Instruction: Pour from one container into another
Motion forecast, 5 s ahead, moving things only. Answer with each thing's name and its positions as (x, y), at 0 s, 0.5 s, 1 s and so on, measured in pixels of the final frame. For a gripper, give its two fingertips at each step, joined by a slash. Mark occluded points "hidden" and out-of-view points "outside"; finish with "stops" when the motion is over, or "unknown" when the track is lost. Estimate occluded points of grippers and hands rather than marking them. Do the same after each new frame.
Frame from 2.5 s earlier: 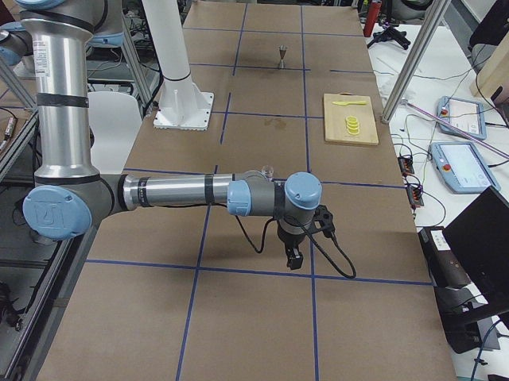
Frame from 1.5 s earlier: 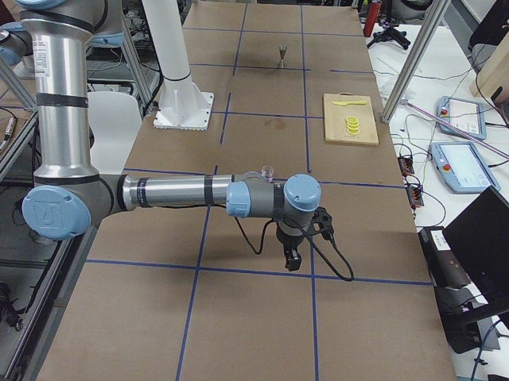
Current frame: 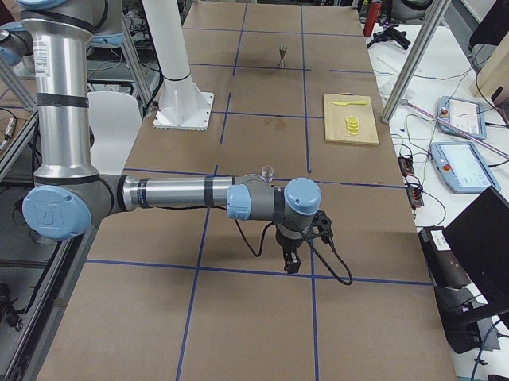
robot's left gripper: (295, 3)/(290, 8) (294, 23)/(291, 28) (282, 33)/(279, 38) (274, 40)/(272, 46) (272, 43)/(271, 51) (272, 51)/(271, 59) (276, 53)/(276, 61) (278, 55)/(278, 64) (279, 59)/(279, 67) stops

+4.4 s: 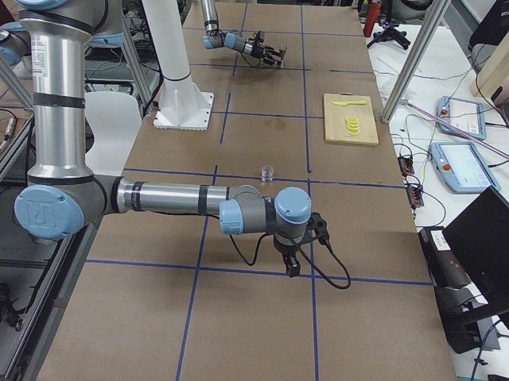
robot's left gripper: (279, 60)/(279, 67) (279, 60)/(279, 67) (279, 61)/(279, 67) (280, 60)/(280, 67) (281, 59)/(281, 67) (281, 60)/(281, 66) (282, 62)/(282, 64) (283, 59)/(283, 61) (284, 56)/(283, 58) (284, 59)/(283, 61) (283, 63)/(282, 65)
robot's right gripper: (280, 245)/(289, 271) (280, 245)/(289, 271) (280, 245)/(289, 271) (280, 245)/(290, 271) (280, 245)/(290, 271) (280, 245)/(290, 271) (280, 245)/(290, 271) (280, 244)/(290, 271) (282, 243)/(291, 269) (284, 240)/(294, 266) (292, 230)/(304, 255)

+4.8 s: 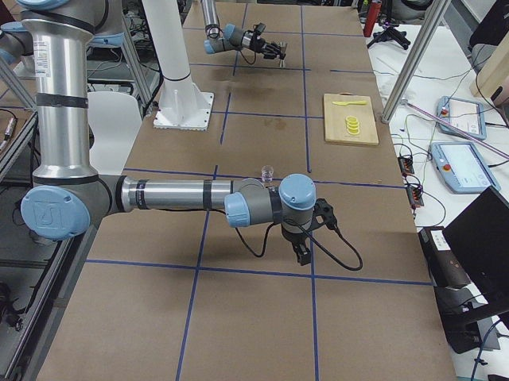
robot's right gripper: (288, 235)/(300, 261) (297, 217)/(307, 241) (291, 197)/(297, 219) (278, 170)/(281, 190) (268, 157)/(269, 176) (258, 153)/(259, 168) (258, 156)/(259, 171) (260, 160)/(259, 175) (260, 164)/(259, 179) (262, 166)/(261, 181) (267, 169)/(266, 183)

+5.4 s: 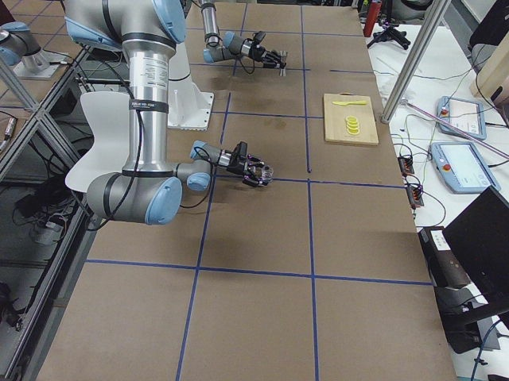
steel jigger: (283, 63) (283, 63) (283, 63) (283, 63) (282, 63) (281, 68) (280, 75) (278, 83) (276, 85) (273, 88) (271, 91)
small clear glass cup: (267, 174) (267, 174) (269, 171) (272, 165) (275, 160) (275, 141) (273, 114) (271, 87) (272, 82) (272, 77) (273, 73)
robot's left gripper: (284, 69)/(283, 71) (284, 69)/(283, 71) (284, 68)/(283, 71) (284, 68)/(283, 70) (284, 69)/(282, 71) (284, 74)/(282, 76) (281, 83)/(279, 85) (279, 92)/(276, 94) (275, 95)/(271, 97) stops
robot's right gripper: (269, 170)/(268, 184) (270, 170)/(269, 183) (271, 172)/(270, 183) (275, 169)/(275, 178) (280, 158)/(280, 166) (282, 131)/(283, 139) (279, 106)/(281, 113) (274, 86)/(276, 92) (273, 75)/(275, 80) stops

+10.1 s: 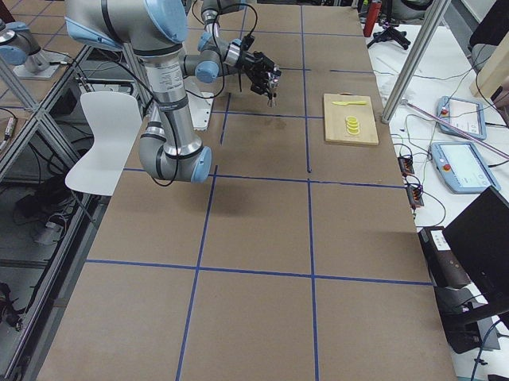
steel jigger: (272, 93) (272, 93) (272, 93) (272, 93) (272, 93) (272, 93) (272, 93) (273, 92) (274, 91) (277, 82) (282, 67)
small clear glass cup: (274, 72) (274, 72) (274, 73) (275, 73) (275, 73) (275, 73) (275, 72) (275, 72) (276, 70) (278, 78) (281, 94)
robot's left gripper: (274, 100)/(270, 102) (273, 100)/(270, 102) (273, 100)/(270, 102) (273, 100)/(270, 102) (273, 100)/(270, 102) (273, 100)/(270, 102) (273, 100)/(270, 102) (273, 100)/(270, 101) (275, 98)/(272, 100) (282, 91)/(279, 93) (286, 77)/(283, 79)
robot's right gripper: (276, 81)/(281, 76) (276, 81)/(281, 76) (276, 81)/(281, 76) (276, 81)/(281, 75) (276, 81)/(281, 75) (277, 81)/(282, 75) (277, 80)/(282, 74) (277, 79)/(282, 74) (277, 75)/(281, 73) (279, 76)/(281, 78) (282, 91)/(285, 95)

